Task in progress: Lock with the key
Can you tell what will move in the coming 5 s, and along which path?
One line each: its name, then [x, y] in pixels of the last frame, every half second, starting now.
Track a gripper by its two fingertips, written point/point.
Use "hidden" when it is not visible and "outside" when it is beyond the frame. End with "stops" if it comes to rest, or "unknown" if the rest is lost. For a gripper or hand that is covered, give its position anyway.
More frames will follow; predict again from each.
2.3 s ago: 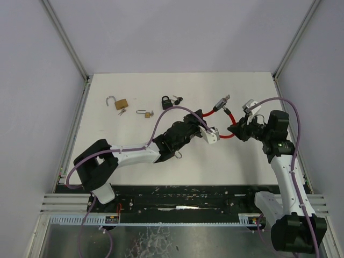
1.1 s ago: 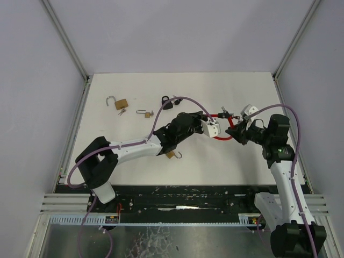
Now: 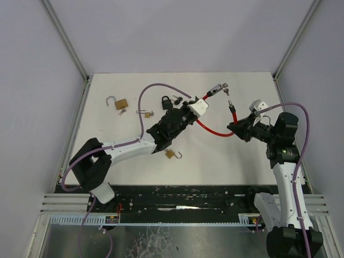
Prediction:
red cable lock: [216, 112] [216, 108] [212, 106] [208, 104] [208, 102] [215, 106] [218, 108] [218, 110] [218, 112] [217, 114] [211, 101]
robot's left gripper: [198, 104]/[199, 104] [197, 99]/[198, 100] [203, 102]/[203, 103] [197, 97]/[198, 98] [195, 97]/[195, 97] [214, 113]/[215, 113] [221, 114]/[221, 114] [212, 104]/[216, 114] [221, 114]/[220, 120] [224, 118]/[223, 119] [221, 114]/[221, 115]
robot's right gripper: [227, 126]/[229, 125] [231, 123]/[232, 122] [231, 124]/[233, 123] [229, 128]/[237, 127] [226, 123]/[239, 114] [207, 135]/[213, 118] [209, 127]/[209, 126] [209, 132]/[210, 130] [209, 135]/[209, 133] [208, 138]/[208, 136] [216, 136]/[220, 120]

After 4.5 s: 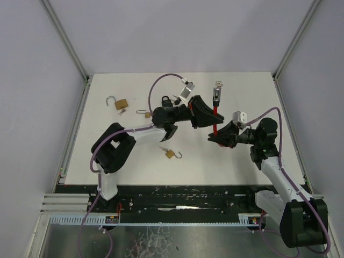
red cable lock: [217, 114] [211, 100] [205, 86] [211, 79] [217, 72] [220, 69] [223, 68] [223, 68] [222, 82] [221, 88] [222, 92]
robot's left gripper: [224, 118]/[223, 119] [220, 113]/[220, 114] [218, 81]/[218, 82] [214, 68]/[214, 69] [225, 60]/[225, 61] [233, 45]/[233, 45] [233, 42]/[233, 42] [233, 51]/[233, 51] [233, 63]/[233, 63] [232, 75]/[232, 75] [234, 79]/[234, 79]
robot's right gripper: [208, 138]/[208, 136] [217, 135]/[221, 119] [220, 135]/[227, 115] [224, 129]/[231, 107] [225, 124]/[229, 104] [219, 126]/[223, 109] [218, 128]/[223, 112] [228, 131]/[226, 116] [222, 147]/[219, 137] [218, 149]/[216, 141] [214, 151]/[213, 145]

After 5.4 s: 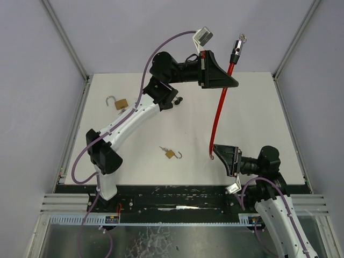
red cable lock: [224, 96] [229, 104] [232, 106] [235, 106] [237, 106] [236, 106] [231, 110] [225, 113] [218, 115] [210, 118] [206, 117]
robot's left gripper: [237, 81]/[237, 81] [247, 87]/[247, 87] [248, 87]/[248, 87] [250, 90]/[250, 89] [258, 80]/[258, 80] [257, 73]/[257, 73] [254, 75]/[254, 75] [226, 75]/[226, 75] [211, 101]/[211, 101] [203, 107]/[203, 108] [197, 103]/[197, 103]
robot's right gripper: [212, 150]/[213, 146] [212, 152]/[213, 149] [212, 155]/[213, 153] [211, 153]/[212, 150] [209, 160]/[208, 156] [206, 165]/[205, 162] [206, 162]/[206, 162] [212, 163]/[212, 163] [221, 149]/[221, 149] [222, 134]/[222, 134] [220, 129]/[220, 129]

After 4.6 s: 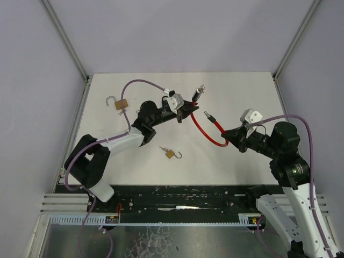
red cable lock: [209, 118] [206, 118] [207, 122] [207, 123] stops
robot's left gripper: [200, 106]/[200, 107] [196, 103]/[197, 104] [202, 111]/[202, 112] [202, 113]/[203, 114] [203, 114]/[203, 115] [204, 115]/[204, 116] [200, 111]/[200, 112] [202, 114]/[202, 115] [203, 115]/[203, 115] [206, 113]/[206, 114] [204, 111]/[204, 112]

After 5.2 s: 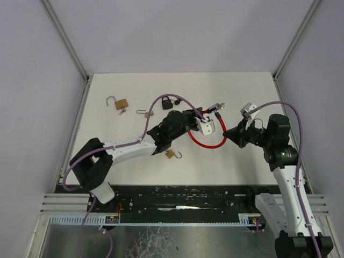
robot's left gripper: [204, 111]/[204, 112] [205, 113]/[205, 113] [202, 113]/[202, 114] [202, 111]/[202, 111] [203, 110]/[203, 111] [206, 113]/[206, 114] [208, 116]/[208, 116] [209, 118]/[208, 119] stops

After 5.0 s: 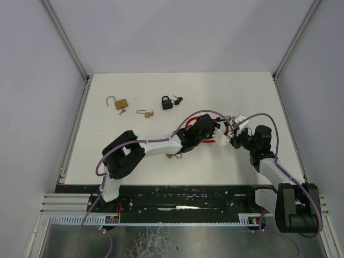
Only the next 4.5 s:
red cable lock: [208, 129] [207, 130] [207, 129] [207, 129] [205, 131] [203, 136] [201, 140] [196, 140] [197, 139] [203, 128]
robot's left gripper: [209, 119]/[209, 119] [208, 119]/[208, 120] [207, 117]/[207, 118] [209, 118]/[208, 119] [209, 120]/[209, 121] [210, 121]/[209, 122] [209, 124]/[209, 124] [204, 128]/[204, 129] [204, 126]/[204, 126] [206, 111]/[206, 112]
robot's right gripper: [224, 134]/[225, 133] [224, 134]/[225, 133] [222, 131]/[223, 130] [223, 131]/[224, 130] [223, 135]/[224, 133] [224, 135]/[226, 132] [224, 138]/[227, 134] [223, 132]/[229, 122] [231, 119]/[239, 112] [241, 115]/[248, 113]

